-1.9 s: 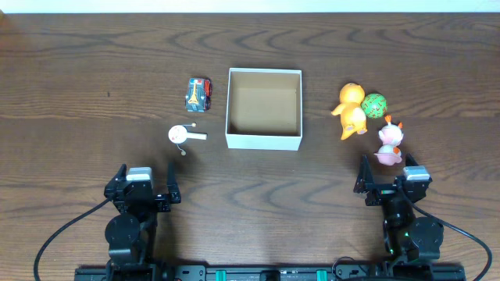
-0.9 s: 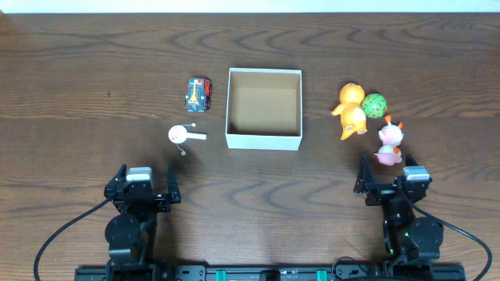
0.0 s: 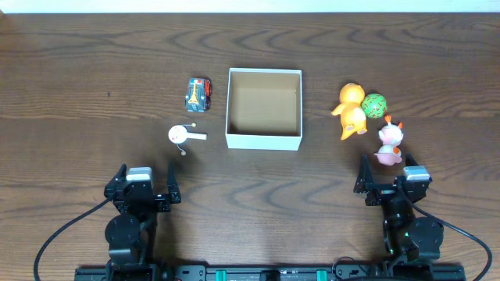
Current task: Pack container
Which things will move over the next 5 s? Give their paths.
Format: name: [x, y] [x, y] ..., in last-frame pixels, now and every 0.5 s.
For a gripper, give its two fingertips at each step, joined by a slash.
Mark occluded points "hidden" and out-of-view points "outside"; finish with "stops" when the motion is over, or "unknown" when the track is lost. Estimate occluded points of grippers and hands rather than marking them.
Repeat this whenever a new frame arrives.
robot's right gripper: [363, 156]/[405, 155] [363, 156]/[405, 155] [363, 156]/[405, 155] [364, 155]/[405, 155] [382, 117]/[429, 120] [365, 51]/[408, 51] [339, 73]/[377, 76] [340, 81]/[377, 84] [354, 79]/[392, 85] [359, 79]/[397, 85] [359, 79]/[397, 85]

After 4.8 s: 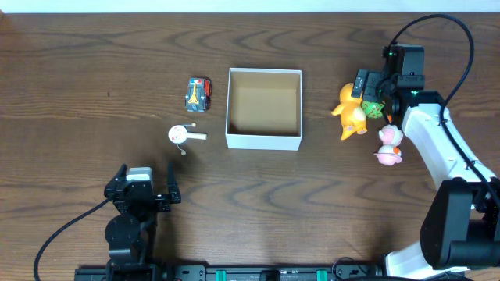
robot's left gripper: [126, 166]/[168, 164] [126, 166]/[168, 164] [119, 154]/[164, 152] [87, 105]/[143, 103] [110, 14]/[159, 18] outside [117, 48]/[156, 34] [156, 66]/[192, 56] [153, 53]/[190, 49] [155, 34]/[183, 33] [168, 68]/[195, 67]

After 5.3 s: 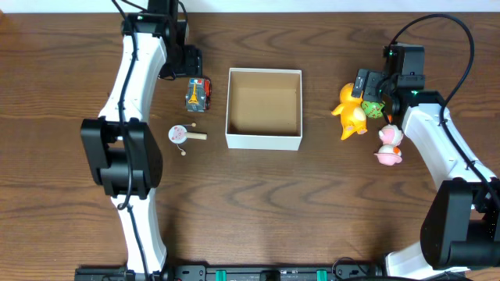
blue and red toy car: [198, 94] [198, 94] [198, 94] [198, 94] [198, 94] [198, 94] [194, 91] [191, 76] [215, 56] [241, 58] [260, 75]
robot's left gripper: [171, 75]/[198, 74] [182, 85]/[210, 84] [181, 90]/[209, 89] [181, 95]/[209, 93] [181, 94]/[208, 92] [182, 100]/[206, 99] [183, 100]/[204, 99] [168, 71]/[191, 70] [199, 54]/[223, 52] [232, 62]/[256, 63] [252, 76]/[274, 79]

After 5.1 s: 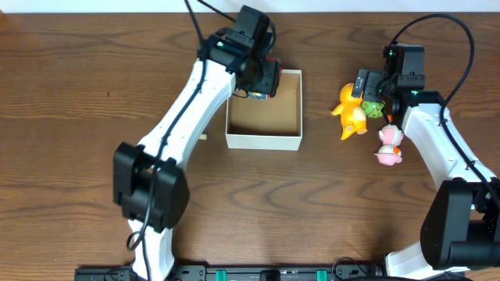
blue and red toy car: [264, 79] [271, 93] [276, 103] [279, 100] [281, 98] [282, 98] [279, 102] stops
robot's left gripper: [252, 81]/[274, 84] [259, 91]/[280, 93] [265, 100]/[285, 104] [268, 93]/[289, 97] [271, 95]/[292, 98] [270, 95]/[294, 100] [266, 92]/[291, 97] [253, 81]/[271, 82] [255, 94]/[256, 94] stops

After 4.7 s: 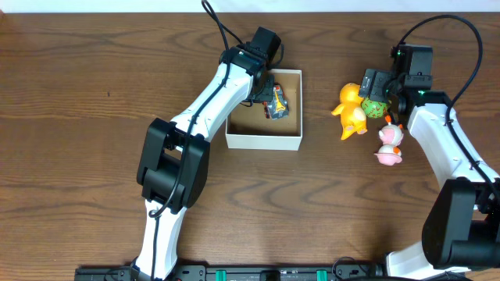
robot's left gripper: [253, 93]/[254, 93] [257, 89]/[257, 89] [259, 90]/[260, 90] [266, 91]/[266, 91] [274, 94]/[274, 94] [272, 99]/[273, 99] [274, 99]/[274, 99] [270, 87]/[270, 87] [258, 70]/[259, 70] [151, 76]/[159, 72] [160, 121]/[174, 104]

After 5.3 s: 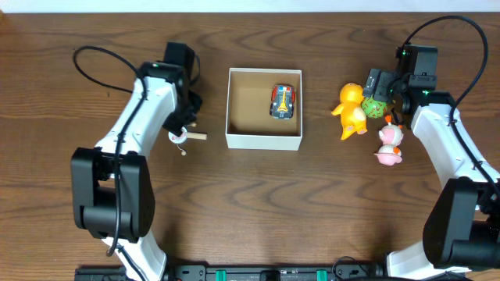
small white rattle drum: [185, 136] [185, 136] [185, 136] [185, 136] [183, 133] [179, 127] [179, 127] [179, 127] [179, 127] [179, 127] hidden
robot's left gripper: [178, 130]/[190, 113] [185, 142]/[193, 128] [187, 140]/[194, 127] [188, 142]/[195, 129] [191, 139]/[194, 133] [171, 104]/[172, 101] [166, 107]/[171, 98] [185, 127]/[192, 115] [189, 131]/[195, 120] [192, 134]/[194, 131] [181, 125]/[182, 123]

